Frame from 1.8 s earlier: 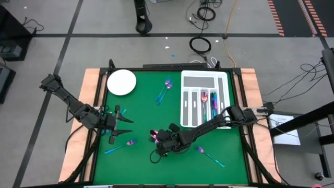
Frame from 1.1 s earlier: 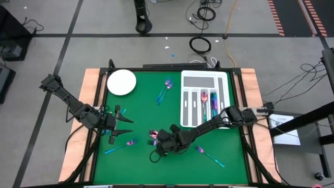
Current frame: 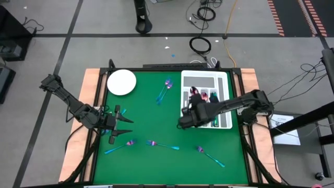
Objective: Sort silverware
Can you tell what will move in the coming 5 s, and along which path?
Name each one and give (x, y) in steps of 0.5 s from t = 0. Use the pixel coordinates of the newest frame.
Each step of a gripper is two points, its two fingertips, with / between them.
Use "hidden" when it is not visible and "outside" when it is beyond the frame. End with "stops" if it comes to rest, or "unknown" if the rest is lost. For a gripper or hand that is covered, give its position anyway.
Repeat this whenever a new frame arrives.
robot's right gripper: (198, 102)/(198, 102) (204, 99)/(204, 99) (205, 101)/(205, 101) (204, 101)/(204, 101) (203, 101)/(205, 101) (200, 101)/(201, 101) (185, 106)/(186, 106) (190, 138)/(190, 137) (197, 155)/(197, 154) (202, 158)/(203, 154) (206, 155)/(208, 151)

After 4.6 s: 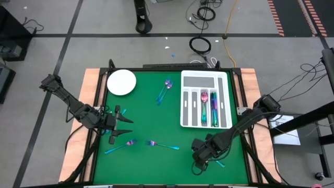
iridescent fork: (210, 156) (210, 156) (210, 156) (210, 155) hidden (197, 131) (195, 104) stops
robot's right gripper: (202, 158)/(204, 154) (206, 155)/(208, 151) (205, 155)/(207, 151) (207, 154)/(207, 154) (201, 154)/(201, 154) (192, 129)/(192, 129) (195, 103)/(195, 103) (194, 103)/(194, 103) (196, 102)/(196, 102) (195, 101)/(196, 101) (193, 102)/(197, 102)

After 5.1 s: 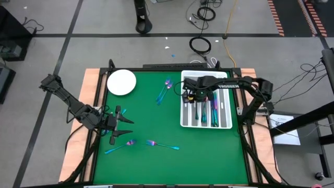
iridescent fork: (163, 145) (163, 145) (163, 145) (163, 145) (162, 145) (166, 136) (193, 112) (195, 104) stops
robot's right gripper: (192, 103)/(196, 102) (173, 103)/(177, 100) (162, 137)/(164, 132) (157, 146)/(158, 141) (159, 146)/(160, 144) (158, 135)/(158, 135) (192, 105)/(192, 105) (195, 101)/(195, 101) stops

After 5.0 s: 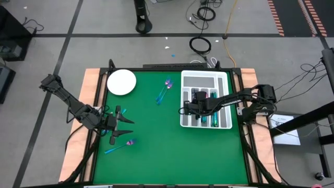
robot's left gripper: (134, 124)/(133, 132) (134, 123)/(133, 132) (134, 124)/(133, 132) (134, 124)/(133, 132) (134, 123)/(133, 131) (135, 118)/(135, 127) (139, 107)/(140, 115) stops
robot's right gripper: (195, 100)/(195, 100) (194, 100)/(196, 100) (188, 99)/(191, 98) (173, 88)/(175, 85) (165, 91)/(165, 87) (161, 94)/(160, 91) (166, 91)/(164, 88) (167, 92)/(166, 89) (169, 92)/(167, 89) (168, 94)/(166, 91) (166, 92)/(164, 89)

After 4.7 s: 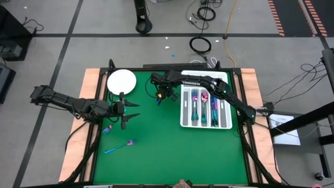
robot's left gripper: (140, 106)/(140, 114) (140, 105)/(141, 112) (140, 104)/(141, 112) (141, 107)/(140, 115) (141, 107)/(141, 115) (141, 107)/(140, 115) (140, 111)/(140, 119) (140, 112)/(139, 120) stops
robot's right gripper: (167, 93)/(164, 91) (165, 89)/(163, 86) (159, 86)/(161, 84) (160, 93)/(164, 92) (160, 91)/(163, 91) (160, 93)/(163, 93) (162, 90)/(166, 90) (163, 92)/(167, 92) (165, 96)/(168, 96) (167, 95)/(167, 95) (168, 90)/(168, 90)

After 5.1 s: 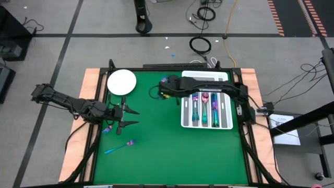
iridescent fork: (175, 92) (193, 99) (196, 101) (196, 103) stops
robot's left gripper: (140, 114)/(139, 122) (140, 115)/(139, 122) (140, 114)/(139, 122) (140, 114)/(139, 122) (140, 114)/(139, 122) (140, 114)/(139, 122) (140, 116)/(138, 124) (122, 112)/(125, 117) (115, 114)/(119, 119) (112, 117)/(114, 122) (113, 120)/(115, 123)
robot's right gripper: (173, 90)/(174, 90) (194, 97)/(194, 97) (195, 100)/(196, 100) (195, 102)/(195, 102) (196, 105)/(197, 105) (194, 104)/(197, 104) (185, 95)/(187, 94) (179, 99)/(181, 97) (174, 109)/(175, 107) (173, 110)/(175, 108) (173, 116)/(175, 113)

